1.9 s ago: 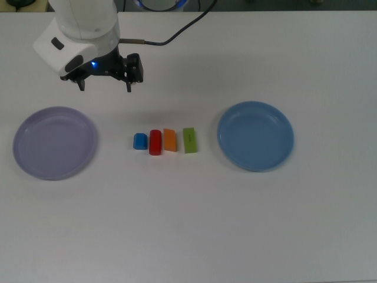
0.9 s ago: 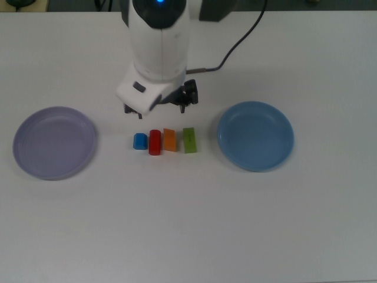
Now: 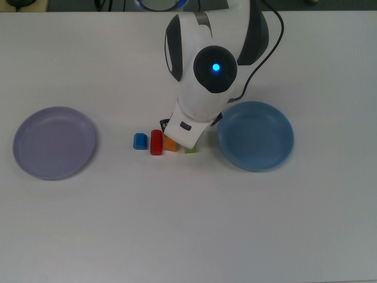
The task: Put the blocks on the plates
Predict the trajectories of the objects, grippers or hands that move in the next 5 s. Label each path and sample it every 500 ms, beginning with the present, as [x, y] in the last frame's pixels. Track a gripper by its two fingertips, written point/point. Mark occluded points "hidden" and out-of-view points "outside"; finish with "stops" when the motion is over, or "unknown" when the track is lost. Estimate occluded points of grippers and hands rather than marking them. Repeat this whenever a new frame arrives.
green rectangular block: [190, 140] hidden hidden hidden [214, 136] [253, 129] [254, 136] stops
gripper: [175, 135]/[197, 129] [178, 143]/[199, 137] [181, 146]/[202, 140] [186, 145]/[197, 142] [206, 139]/[218, 135] [246, 132]/[256, 127] [250, 139]/[261, 134] [235, 130]/[265, 120] [169, 126]/[202, 123] [156, 134]/[182, 133] [153, 137]/[178, 136]

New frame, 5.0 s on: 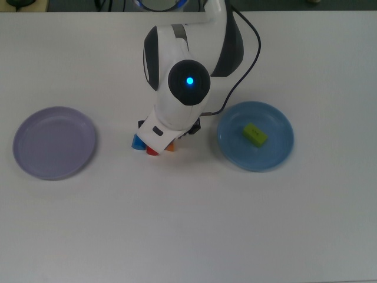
orange wedge block: [168, 139] [168, 139] hidden hidden hidden hidden [223, 139] [249, 148] [245, 151] stops
red cylinder block: [154, 143] [155, 143] [157, 144] [153, 142] [147, 142] stops
blue cube block: [140, 141] [140, 141] [140, 141] [131, 139] [124, 137] stops
gripper: [153, 137]/[178, 136] [152, 138]/[178, 137] [158, 140]/[184, 137] [163, 139]/[188, 136] [168, 139]/[187, 137] [171, 142]/[183, 140] [221, 138]/[233, 134] [241, 150]/[252, 146] [233, 146]/[253, 140] [187, 128]/[223, 124] [136, 133]/[171, 133]

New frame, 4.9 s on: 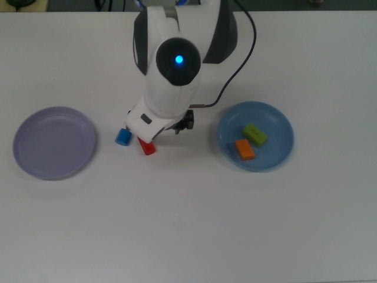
red cylinder block: [145, 143] [145, 143] hidden [143, 141] [106, 141] [66, 146] stops
gripper: [140, 132]/[175, 131] [131, 137]/[164, 137] [136, 140]/[157, 138] [140, 140]/[153, 139] [95, 131]/[109, 132] [62, 144]/[74, 146] [54, 143]/[78, 146] [74, 129]/[111, 133] [109, 129]/[142, 138] [112, 133]/[142, 141] [117, 139]/[133, 143]

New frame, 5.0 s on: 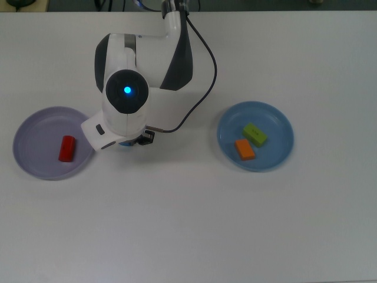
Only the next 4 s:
red cylinder block: [67, 149] [67, 149] [66, 148] [63, 147] [57, 146] [54, 145] stops
blue cube block: [126, 139] [107, 142] [81, 147] [79, 152] [75, 152] stops
gripper: [117, 139]/[133, 143] [101, 142]/[115, 146] [74, 148]/[87, 153] [72, 151]/[86, 155] [52, 144]/[85, 154] [51, 132]/[88, 144] [76, 99]/[117, 109] [109, 96]/[150, 102] [125, 93]/[166, 97]

